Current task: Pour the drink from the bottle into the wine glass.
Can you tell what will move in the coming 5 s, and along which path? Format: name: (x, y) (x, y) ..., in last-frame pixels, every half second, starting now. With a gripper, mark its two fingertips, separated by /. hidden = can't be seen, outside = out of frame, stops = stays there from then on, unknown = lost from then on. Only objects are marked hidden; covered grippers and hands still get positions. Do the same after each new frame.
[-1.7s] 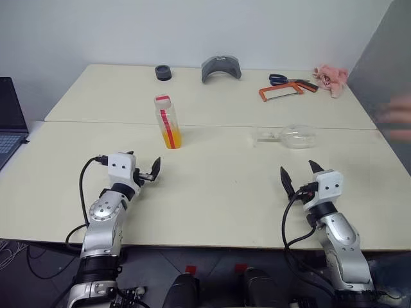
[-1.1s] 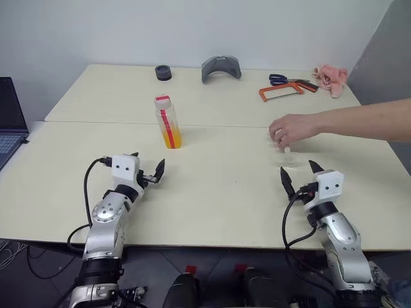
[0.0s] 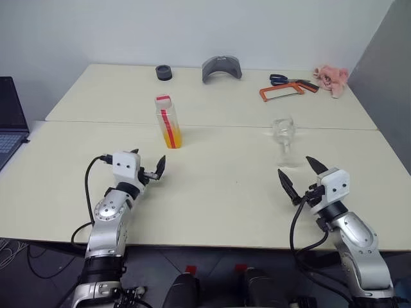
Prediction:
clear bottle with orange drink: (168, 123) (168, 123) (168, 123) (168, 123) (168, 123) (168, 123) (168, 123) (171, 123) (193, 138) (231, 162) (237, 167)
bottle cap with red stripe: (162, 101) (162, 101) (162, 101) (162, 101) (162, 101) (162, 101) (162, 101) (165, 101) (191, 116) (235, 141) (242, 146)
left gripper: (138, 149)/(165, 155) (147, 130)/(174, 134) (153, 115)/(181, 118) (156, 107)/(183, 110) (156, 105)/(183, 108) (156, 104)/(183, 106) (157, 103)/(184, 105) (160, 103)/(180, 105) (191, 119)/(204, 125) (244, 147)/(248, 161) (250, 155)/(252, 170)
right gripper: (278, 169)/(306, 156) (260, 171)/(284, 152) (246, 173)/(266, 148) (239, 174)/(257, 146) (238, 175)/(256, 148) (238, 175)/(256, 148) (238, 175)/(256, 148) (238, 175)/(256, 148) (239, 163)/(258, 136) (230, 146)/(253, 120) (223, 148)/(244, 126)

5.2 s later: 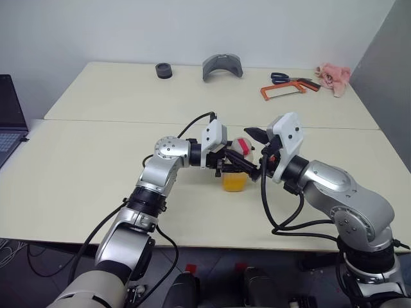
clear bottle with orange drink: (237, 167) (238, 169) (237, 163) (237, 158) (237, 156) (238, 158) (239, 156) stops
bottle cap with red stripe: (241, 147) (240, 150) (241, 143) (242, 135) (242, 134) (241, 138) (242, 133) stops
left gripper: (250, 155)/(252, 170) (253, 158)/(256, 173) (251, 151)/(254, 166) (250, 144)/(252, 159) (250, 143)/(253, 158) (252, 147)/(255, 162) (252, 143)/(255, 158) stops
right gripper: (224, 150)/(244, 129) (227, 156)/(232, 138) (228, 145)/(242, 129) (229, 135)/(252, 120) (230, 136)/(247, 122) (233, 148)/(234, 129) (231, 137)/(246, 119) (228, 125)/(257, 109) (227, 125)/(250, 113) (228, 129)/(242, 117) (231, 138)/(247, 119)

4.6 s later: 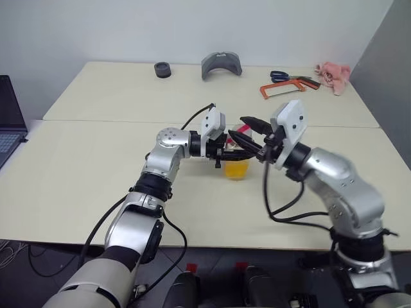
right gripper: (228, 130)/(240, 118) (232, 140)/(249, 119) (235, 149)/(258, 120) (235, 141)/(260, 117) (239, 139)/(266, 116) (247, 137)/(274, 116) (247, 142)/(273, 119) (244, 138)/(270, 115) (243, 138)/(269, 115) (241, 139)/(267, 116) (238, 140)/(263, 117)

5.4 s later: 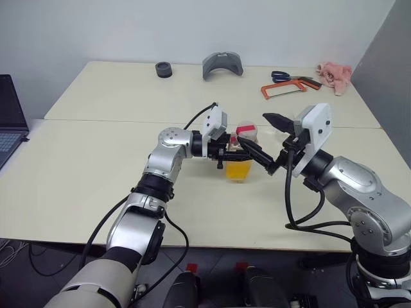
clear bottle with orange drink: (241, 155) (241, 155) (242, 154) (242, 155) (242, 155) (243, 155) (243, 157) (243, 158) (235, 155) (203, 141) (172, 128)
bottle cap with red stripe: (247, 131) (247, 131) (248, 130) (248, 130) (248, 130) (248, 131) (250, 127) (265, 132) (306, 165) hidden hidden
left gripper: (256, 141)/(258, 155) (256, 141)/(258, 155) (256, 141)/(259, 155) (256, 141)/(259, 155) (256, 141)/(259, 155) (257, 142)/(259, 156) (258, 143)/(261, 157) (259, 145)/(262, 159) (248, 141)/(252, 155) (208, 127)/(218, 136) (167, 112)/(183, 117)
right gripper: (237, 137)/(263, 115) (240, 134)/(265, 113) (237, 133)/(263, 112) (233, 135)/(258, 114) (231, 137)/(254, 117) (228, 138)/(250, 118) (237, 129)/(252, 117) (251, 136)/(266, 122) (287, 163)/(304, 155) (252, 159)/(270, 145) (218, 155)/(236, 136)

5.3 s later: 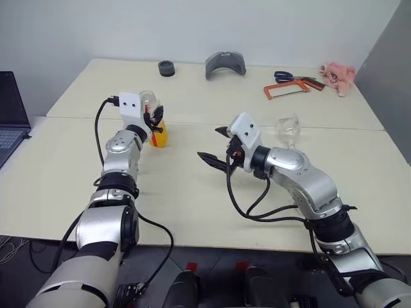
clear bottle with orange drink: (153, 119) (151, 120) (150, 122) (149, 122) (149, 123) (145, 124) stops
clear wine glass: (289, 139) (288, 140) (286, 140) (286, 140) (286, 139) (282, 138) (273, 138) (275, 131) (277, 123) (275, 147) (272, 159)
left gripper: (143, 103)/(162, 105) (140, 117)/(163, 121) (137, 135)/(162, 140) (145, 152)/(169, 159) (191, 160)/(205, 180) (221, 162)/(228, 190) (228, 163)/(233, 191) (229, 164)/(234, 192) (230, 164)/(235, 193) (233, 164)/(237, 192) (235, 165)/(239, 193)
right gripper: (197, 153)/(215, 130) (205, 163)/(223, 140) (216, 176)/(233, 152) (235, 173)/(253, 154) (274, 136)/(288, 130) (279, 144)/(282, 140) (273, 152)/(275, 149) (274, 146)/(276, 143) (275, 141)/(277, 138) (271, 161)/(273, 159) (267, 172)/(269, 170)

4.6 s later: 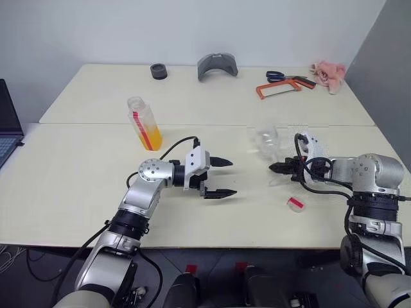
clear wine glass: (274, 155) (272, 160) (273, 161) (271, 160) (268, 139) (271, 130) (269, 151) (268, 167) (269, 167) (263, 151) (248, 121)
left gripper: (233, 164)/(238, 192) (236, 166)/(239, 193) (233, 167)/(237, 195) (232, 170)/(236, 198) (231, 171)/(235, 199) (231, 172)/(234, 201) (232, 171)/(235, 200) (233, 171)/(235, 200) (234, 173)/(236, 201) (232, 174)/(235, 201) (228, 173)/(232, 200)
right gripper: (269, 167)/(271, 165) (266, 173)/(269, 171) (266, 175)/(268, 172) (265, 171)/(267, 169) (262, 151)/(264, 148) (264, 144)/(267, 142) (261, 163)/(264, 161) (254, 173)/(256, 171) (257, 180)/(259, 177) (258, 167)/(260, 165) (247, 140)/(251, 138)

